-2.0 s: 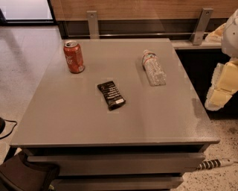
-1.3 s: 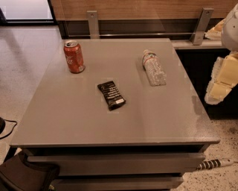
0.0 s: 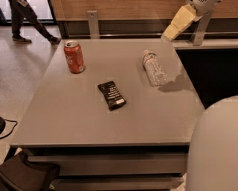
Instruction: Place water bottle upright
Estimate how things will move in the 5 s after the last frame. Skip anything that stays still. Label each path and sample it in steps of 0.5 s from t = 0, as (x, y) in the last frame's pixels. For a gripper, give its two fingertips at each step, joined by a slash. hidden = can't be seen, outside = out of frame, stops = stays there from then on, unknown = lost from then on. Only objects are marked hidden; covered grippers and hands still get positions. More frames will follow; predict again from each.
clear plastic water bottle: (154, 68) (154, 68) (154, 68) (154, 68) (154, 68) (154, 68) (154, 68) (154, 68) (154, 68) (157, 67) (159, 67)
robot gripper with yellow fingers: (164, 40)/(188, 21) (155, 35)/(192, 19) (145, 37)/(188, 24) (137, 40)/(181, 30) (134, 44)/(177, 34) (130, 50)/(173, 39) (129, 57)/(172, 46) (132, 63)/(171, 54) (135, 66)/(168, 60) (140, 66)/(166, 59) (145, 65)/(162, 59)

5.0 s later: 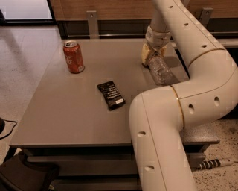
clear plastic water bottle: (159, 67) (157, 66) (156, 65) (166, 63) (180, 59) (191, 53) (200, 47) (205, 41) (205, 36) (200, 29) (191, 23)
robot gripper with yellow fingers: (145, 65)/(162, 59) (143, 63)/(160, 58) (142, 63)/(160, 57) (153, 58)/(170, 53) (167, 52)/(183, 47) (178, 46)/(193, 40) (187, 38)/(199, 32) (191, 32)/(202, 25) (192, 26)/(202, 18) (188, 19)/(198, 11) (178, 15)/(189, 7)

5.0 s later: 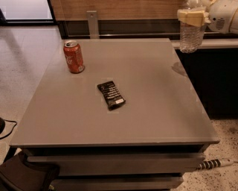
clear plastic water bottle: (191, 23) (179, 21) (169, 21) (162, 21) (153, 23) (150, 26) (149, 30) (147, 36) (145, 41) (147, 44) (147, 46)
robot gripper with yellow fingers: (178, 15)/(189, 7) (167, 14)/(177, 6) (157, 14)/(167, 6) (150, 14)/(160, 6) (142, 16)/(153, 8) (140, 19)/(150, 11) (139, 22)/(149, 15) (137, 27)/(147, 19) (136, 31)/(146, 23) (138, 36)/(148, 28) (138, 38)/(148, 30)

